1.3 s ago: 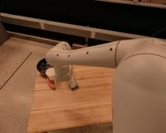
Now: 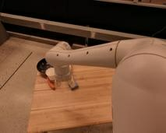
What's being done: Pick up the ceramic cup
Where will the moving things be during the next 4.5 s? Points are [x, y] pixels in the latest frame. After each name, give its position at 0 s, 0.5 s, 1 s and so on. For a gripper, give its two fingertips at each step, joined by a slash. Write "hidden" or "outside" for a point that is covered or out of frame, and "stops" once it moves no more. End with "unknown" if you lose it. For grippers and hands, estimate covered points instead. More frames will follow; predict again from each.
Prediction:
robot's right gripper: [58, 87]/[74, 86] [58, 83]/[74, 81] [54, 70]/[70, 67] [57, 69]/[72, 66] [62, 68]/[76, 66] [59, 69]/[72, 67] [55, 70]/[67, 66] [55, 71]/[68, 67] [55, 75]/[66, 71] [58, 74]/[60, 73]

